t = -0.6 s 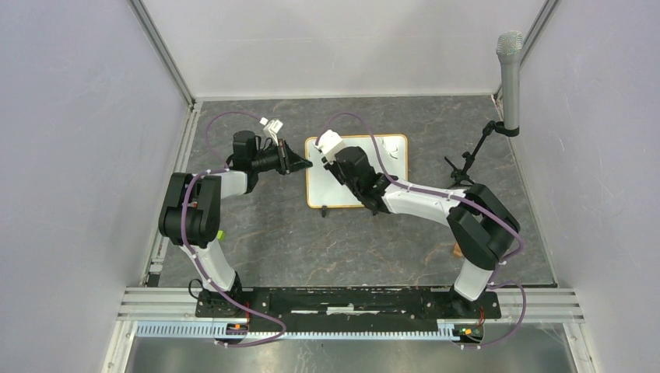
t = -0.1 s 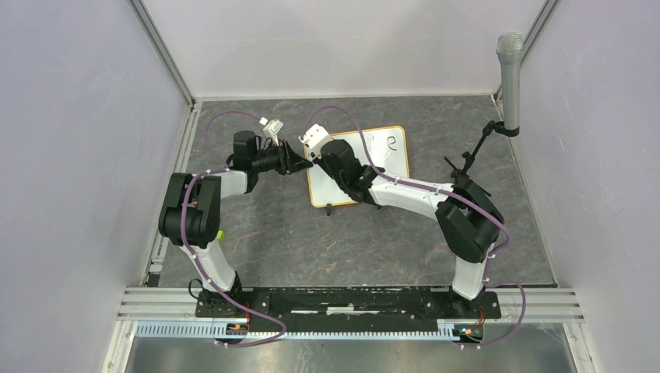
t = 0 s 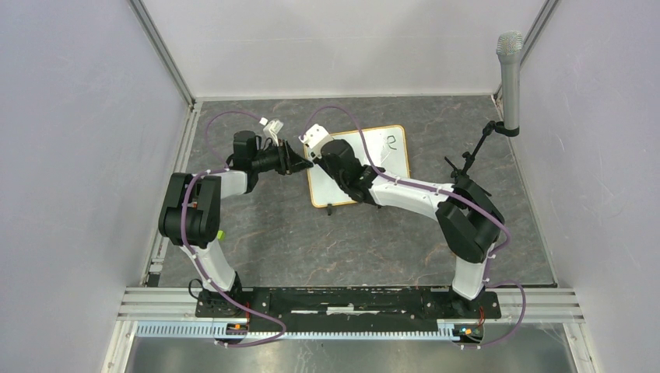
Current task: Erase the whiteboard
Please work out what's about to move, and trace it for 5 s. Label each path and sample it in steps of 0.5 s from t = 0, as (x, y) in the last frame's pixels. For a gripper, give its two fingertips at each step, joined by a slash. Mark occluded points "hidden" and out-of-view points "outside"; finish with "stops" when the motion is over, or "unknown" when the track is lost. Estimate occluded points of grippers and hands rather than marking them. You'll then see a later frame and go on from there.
robot's right gripper: (330, 157)/(335, 153) (328, 163)/(333, 158) (323, 165)/(328, 159) (313, 158)/(318, 153) (318, 149)/(325, 144) (370, 138)/(378, 135) (389, 134)/(397, 132) (355, 147)/(362, 143) (391, 135)/(399, 133) (390, 134)/(398, 132) (402, 160)/(409, 158)

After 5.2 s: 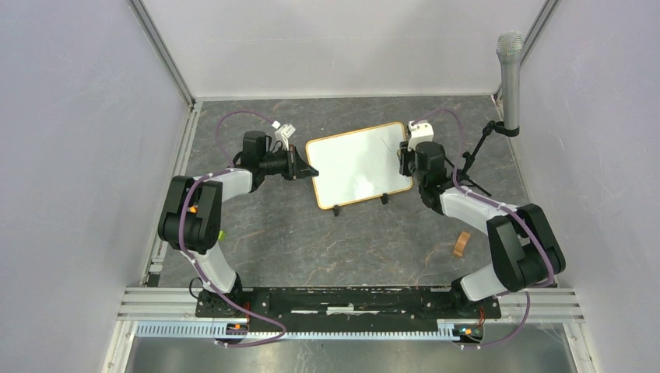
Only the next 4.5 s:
yellow bone-shaped eraser: hidden (394, 133) hidden (352, 148) (343, 152) hidden (382, 239) stops
robot's left gripper: (316, 173)/(317, 173) (316, 173)/(317, 173) (317, 173)/(317, 173) (317, 173)/(317, 173) (317, 173)/(318, 173) (314, 172)/(319, 173) (302, 180)/(319, 182) (275, 173)/(296, 173) (250, 136)/(273, 144) (221, 125)/(246, 145)
robot's right gripper: (400, 156)/(408, 155) (393, 135)/(401, 134) (401, 171)/(408, 170) (368, 140)/(375, 138) (333, 153)/(340, 149) (375, 175)/(383, 171) (377, 235)/(385, 227) (375, 248)/(393, 228) (401, 203)/(429, 183) (473, 165)/(515, 151)

